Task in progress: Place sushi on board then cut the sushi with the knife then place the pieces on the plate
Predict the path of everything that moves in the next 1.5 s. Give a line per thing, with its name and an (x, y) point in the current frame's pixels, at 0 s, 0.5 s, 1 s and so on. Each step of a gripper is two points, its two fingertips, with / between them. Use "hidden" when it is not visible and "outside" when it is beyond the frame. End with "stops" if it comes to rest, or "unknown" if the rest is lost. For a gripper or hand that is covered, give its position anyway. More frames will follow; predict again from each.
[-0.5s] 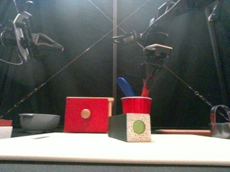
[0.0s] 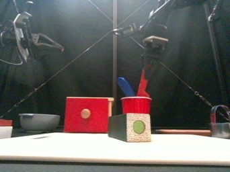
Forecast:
red plastic knife: (143, 93) (142, 57) (131, 55) (120, 54)
left gripper: (64, 49)/(63, 51) (67, 44)/(66, 46) (91, 50)/(89, 57) (115, 56)/(111, 69)
right gripper: (147, 79)/(144, 78) (159, 40)/(156, 37) (152, 41)/(149, 38) (144, 42)/(143, 39)

